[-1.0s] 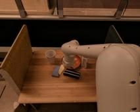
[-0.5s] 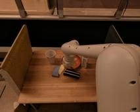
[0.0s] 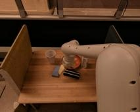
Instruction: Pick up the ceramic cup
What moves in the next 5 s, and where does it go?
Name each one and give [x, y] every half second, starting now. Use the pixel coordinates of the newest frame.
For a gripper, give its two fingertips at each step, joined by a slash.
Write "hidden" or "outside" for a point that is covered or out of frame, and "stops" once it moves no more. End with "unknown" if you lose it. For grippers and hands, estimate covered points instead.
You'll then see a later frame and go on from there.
robot's right gripper: [61, 74]/[72, 68] [61, 74]/[72, 68] [61, 74]/[72, 68] [61, 74]/[72, 68] [57, 68]/[67, 60] [52, 64]/[61, 53] [55, 63]/[63, 52] [55, 57]/[63, 47] [54, 55]/[60, 46] [53, 55]/[59, 45] [52, 55]/[57, 45]

